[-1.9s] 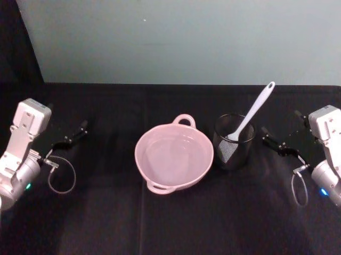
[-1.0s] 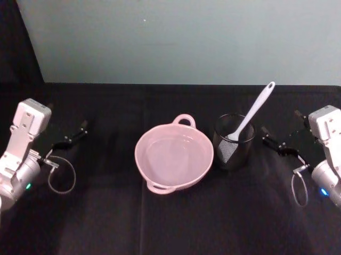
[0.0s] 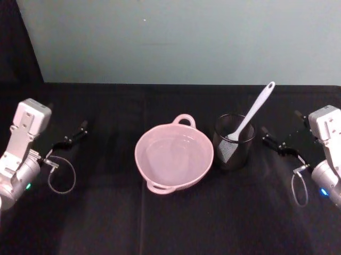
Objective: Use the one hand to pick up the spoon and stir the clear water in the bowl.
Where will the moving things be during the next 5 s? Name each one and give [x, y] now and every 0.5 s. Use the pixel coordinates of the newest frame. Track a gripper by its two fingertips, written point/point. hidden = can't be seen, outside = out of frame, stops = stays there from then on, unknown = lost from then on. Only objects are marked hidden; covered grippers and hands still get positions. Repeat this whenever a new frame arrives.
white silicone spatula: [246, 123] [246, 123] [246, 123] [246, 123] [246, 123] [246, 123] [245, 123] [247, 122] [248, 113] [245, 102] [240, 90]
robot's right gripper: [264, 131]/[294, 114] [264, 131]/[294, 114] [267, 132]/[298, 116] [264, 121]/[297, 107] [249, 101]/[277, 96] [252, 87]/[272, 92] [256, 85]/[267, 88] [261, 86]/[264, 87] [256, 73]/[260, 73] [238, 58]/[242, 56] [233, 47]/[237, 44]

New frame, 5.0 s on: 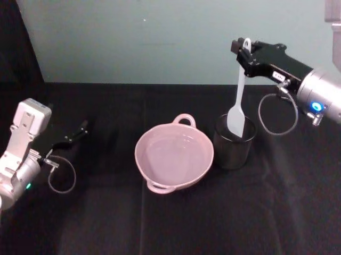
white silicone spatula: [240, 90] [241, 91] [230, 79] [188, 100] [175, 118] [161, 130] [166, 115] [188, 118] [181, 126] [169, 128] [167, 128]
robot's right gripper: [233, 47]/[237, 44] [234, 47]/[238, 45] [225, 34]/[229, 32] [178, 57]/[181, 54] [161, 94]/[164, 91] [149, 97]/[152, 94] [154, 81]/[157, 78] [178, 84]/[181, 81] [170, 100]/[174, 97] [146, 103]/[150, 100] [142, 88]/[145, 85]

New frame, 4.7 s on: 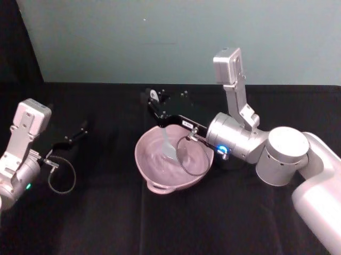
white silicone spatula: [164, 128] [169, 128] [174, 129] [180, 129] [174, 120] [169, 112] [177, 116] [176, 124] [162, 124] [166, 115] [184, 114]
robot's right gripper: [143, 98]/[146, 95] [148, 80]/[151, 77] [175, 78]/[178, 76] [169, 93]/[172, 91] [146, 89]/[149, 87] [153, 76]/[156, 74] [172, 78]/[176, 76] [166, 90]/[170, 87] [145, 89]/[148, 87] [153, 76]/[156, 74] [175, 76]/[178, 74]

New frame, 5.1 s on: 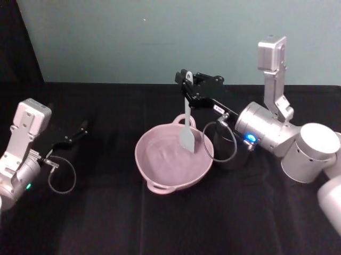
white silicone spatula: [188, 114] [180, 113] [172, 113] [165, 112] [188, 113] [181, 127] [156, 125] [171, 118] [181, 113] [171, 117] [160, 120]
robot's right gripper: [177, 78]/[181, 75] [169, 93]/[172, 91] [146, 88]/[149, 86] [152, 76]/[156, 74] [179, 76]/[182, 74] [170, 92]/[173, 90] [144, 90]/[147, 88] [152, 77]/[155, 75] [176, 78]/[179, 75] [166, 94]/[169, 91] [146, 89]/[149, 86]

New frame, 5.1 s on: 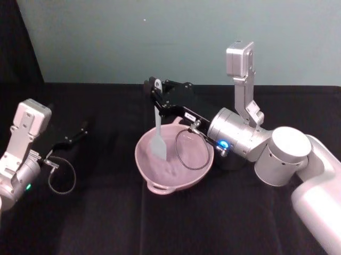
white silicone spatula: [158, 121] [167, 118] [177, 114] [194, 90] [228, 79] [248, 95] [248, 109] [247, 116] [246, 119] [245, 121] [245, 123]
robot's right gripper: [145, 85]/[149, 83] [163, 74]/[166, 72] [169, 78]/[172, 76] [187, 47]/[190, 45] [229, 32]/[233, 30] [253, 53]/[256, 52] [256, 69]/[259, 69] [260, 75]/[263, 76] [261, 81]/[263, 81] [258, 83]/[262, 85] [255, 88]/[268, 94]

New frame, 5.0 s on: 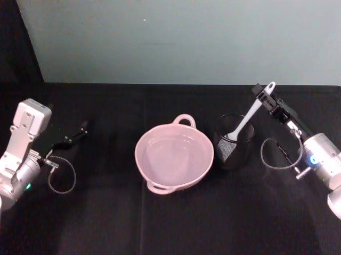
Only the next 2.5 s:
robot's right gripper: [255, 88]/[268, 94] [268, 107]/[288, 112] [279, 124]/[310, 117] [269, 119]/[299, 103] [267, 116]/[299, 101] [267, 116]/[298, 101]

